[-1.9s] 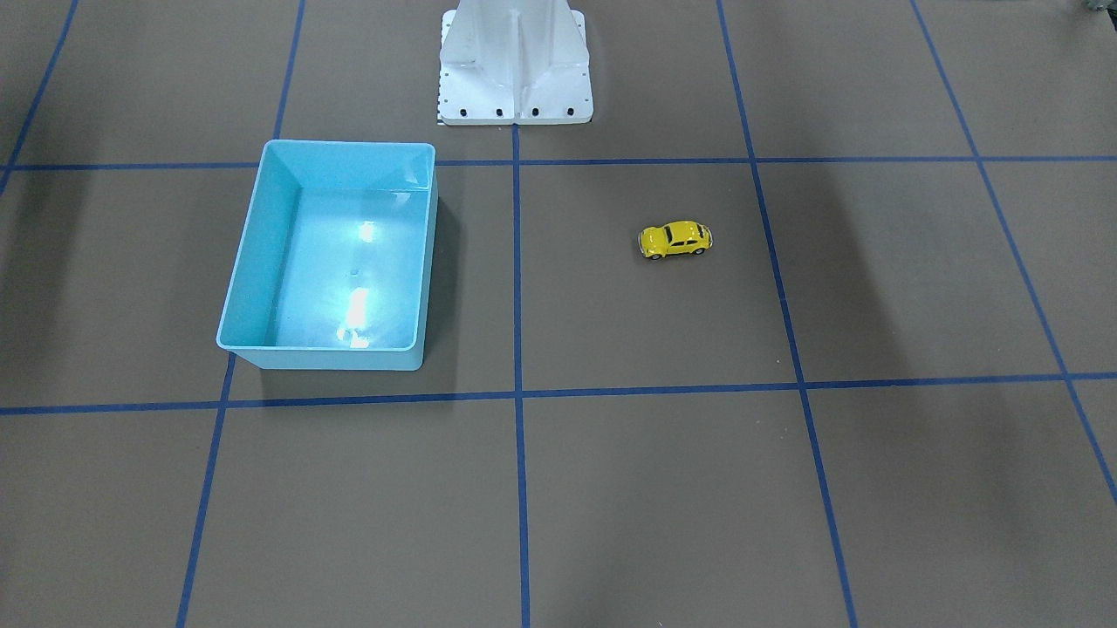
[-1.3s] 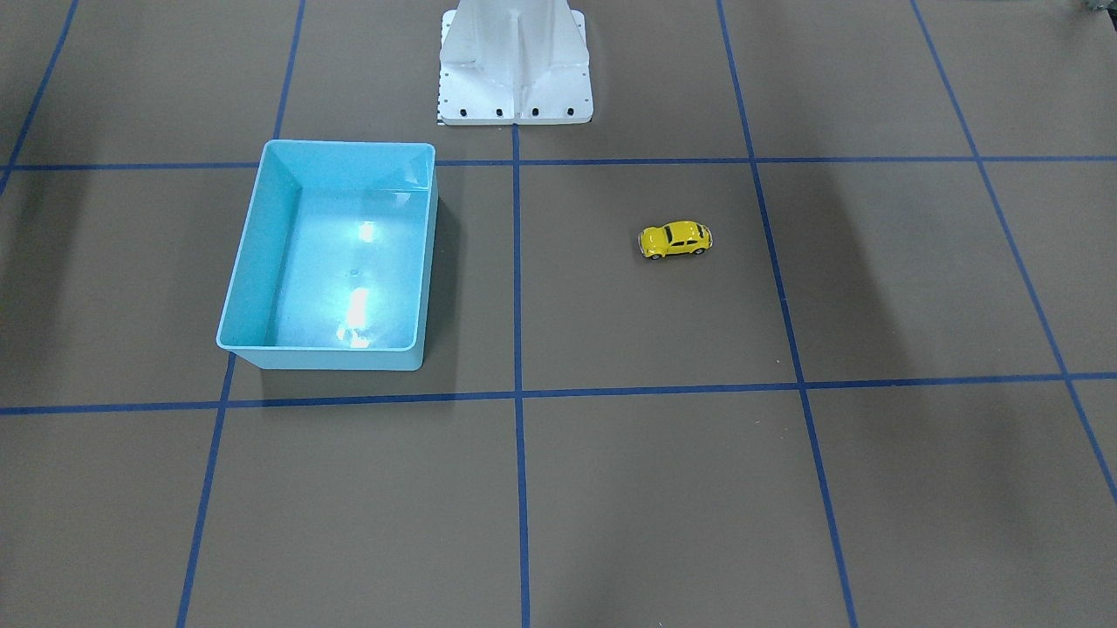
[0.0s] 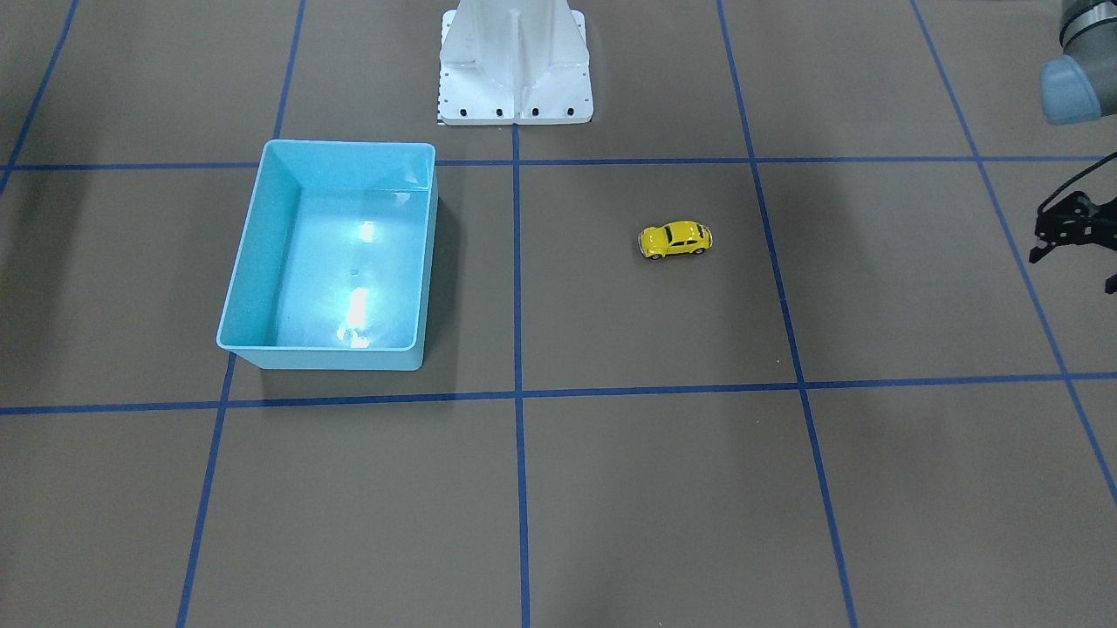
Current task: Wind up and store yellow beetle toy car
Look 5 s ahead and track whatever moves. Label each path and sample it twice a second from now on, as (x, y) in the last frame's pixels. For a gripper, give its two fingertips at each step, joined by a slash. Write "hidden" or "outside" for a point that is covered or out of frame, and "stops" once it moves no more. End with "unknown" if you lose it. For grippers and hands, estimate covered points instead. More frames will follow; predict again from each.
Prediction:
robot's left gripper: (1110, 288)/(1040, 261) (953, 276)/(899, 237) (809, 249)/(771, 204) (744, 241)/(715, 197) (696, 238)/(680, 195) (667, 244)/(655, 201) (660, 257)/(649, 210) (666, 261)/(655, 212) (659, 265)/(650, 218) (656, 264)/(649, 226) (655, 258)/(650, 232)

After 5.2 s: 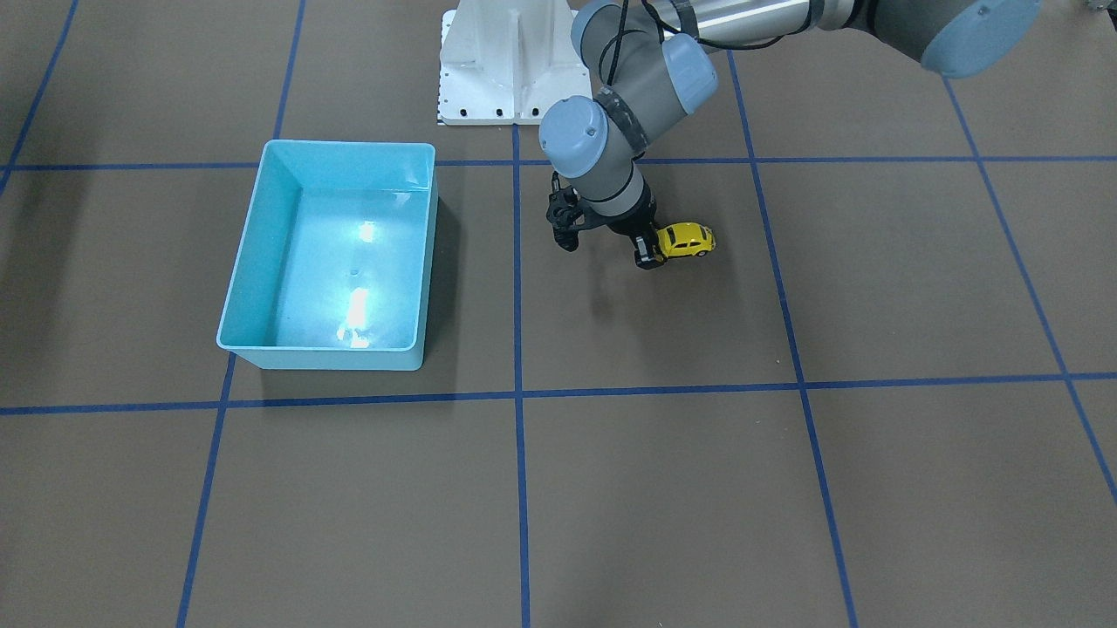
yellow beetle toy car: (679, 241) (709, 268) (732, 289) (736, 294) (742, 298) (757, 298) (771, 298) (789, 301) (806, 301) (822, 299) (839, 298)
robot's left gripper: (659, 261)/(653, 234) (703, 291)/(698, 262) (710, 307)/(709, 278) (713, 311)/(712, 282) (720, 311)/(718, 282) (733, 311)/(731, 283) (745, 314)/(743, 285) (767, 317)/(765, 289) (784, 317)/(781, 289) (799, 314)/(796, 286) (811, 313)/(808, 285)

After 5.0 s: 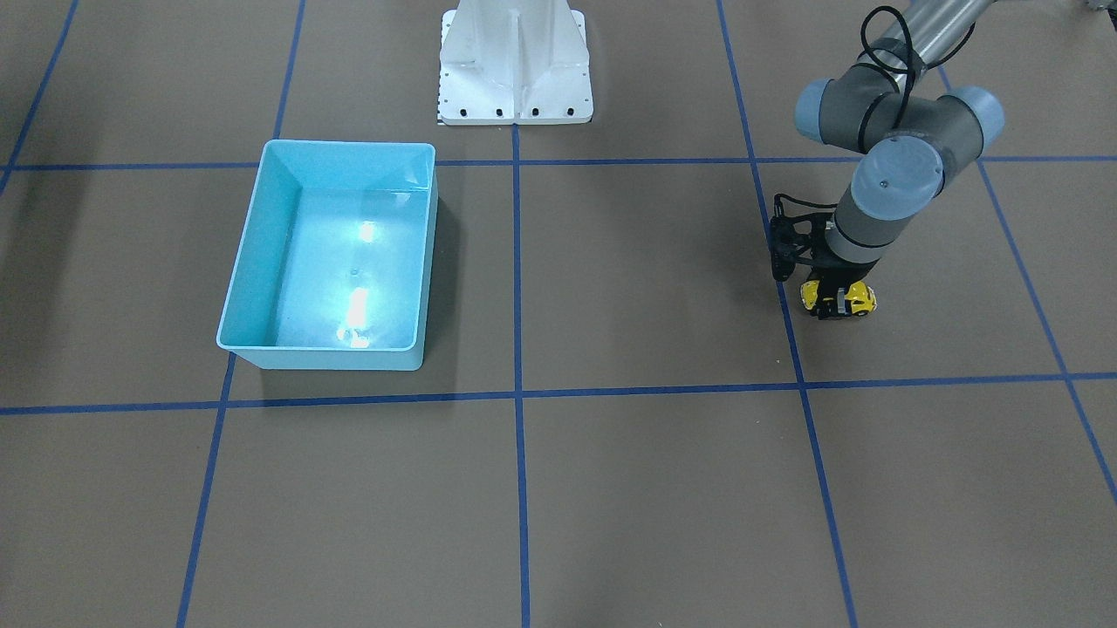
yellow beetle toy car: (840, 298) (852, 297) (864, 296) (874, 294) (857, 291) (773, 285) (689, 278) (602, 266) (508, 245) stops
robot's left gripper: (812, 313)/(809, 285) (826, 309)/(824, 281) (838, 310)/(836, 282) (850, 308)/(848, 280) (861, 307)/(859, 279) (866, 308)/(864, 280) (874, 318)/(870, 267) (875, 319)/(871, 268) (876, 319)/(872, 268) (910, 330)/(894, 278) (1010, 338)/(954, 295)

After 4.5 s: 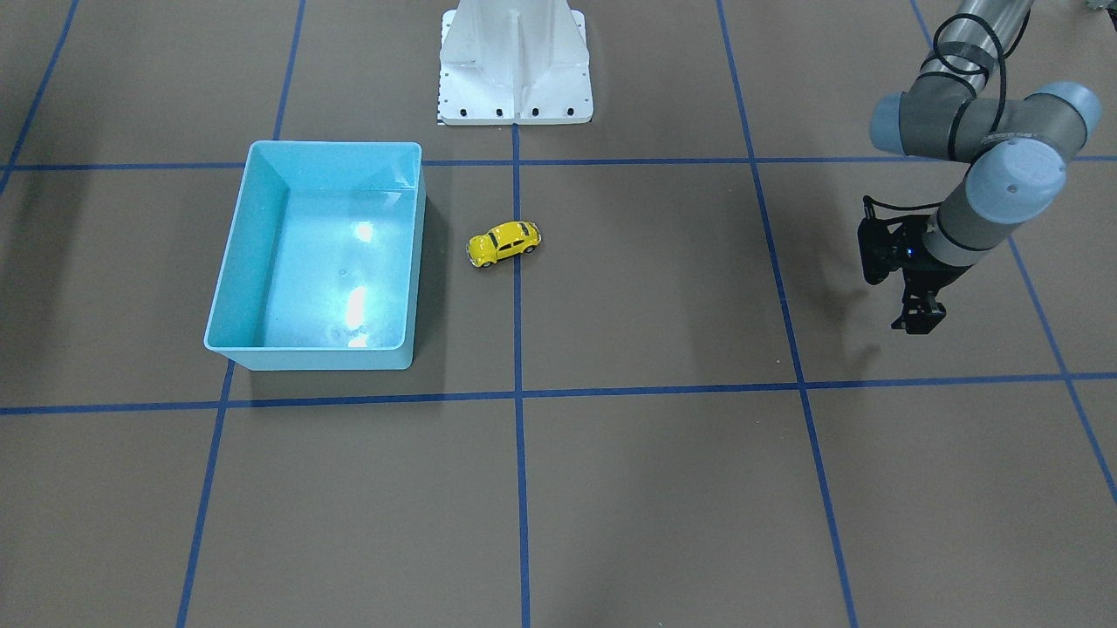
robot's left gripper: (902, 328)/(889, 276) (1002, 340)/(949, 295) (1068, 322)/(1005, 291) outside/(1078, 265) outside outside stops
robot's right gripper: outside outside outside (174, 170)/(85, 210) (360, 123)/(312, 179) (420, 146)/(403, 204) (474, 169)/(473, 222) (491, 196)/(496, 242) (495, 219)/(504, 263) (497, 230)/(506, 273) (497, 238)/(504, 273)

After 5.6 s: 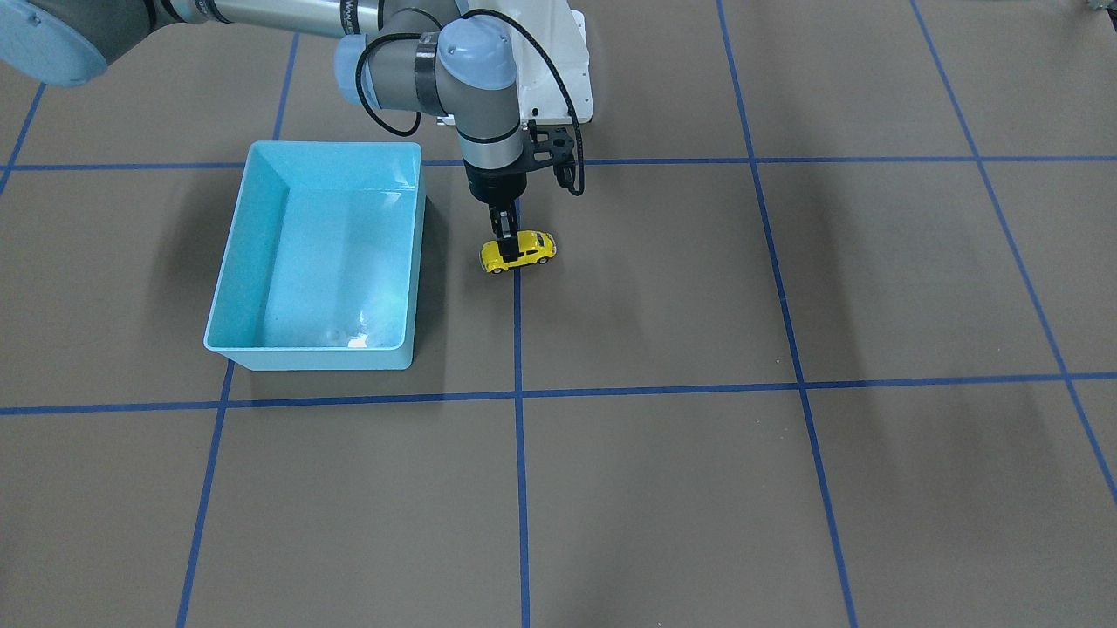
yellow beetle toy car: (518, 251) (456, 230) (394, 209) (305, 209) (306, 237) (323, 264) (326, 270) stops
robot's right gripper: (509, 242)/(512, 262) (511, 219)/(513, 239) (410, 188)/(409, 210) (288, 188)/(285, 211) (277, 233)/(274, 256) (312, 248)/(310, 270) (315, 250)/(313, 272) (320, 228)/(317, 277) (282, 223)/(266, 281) (118, 244)/(34, 297) outside

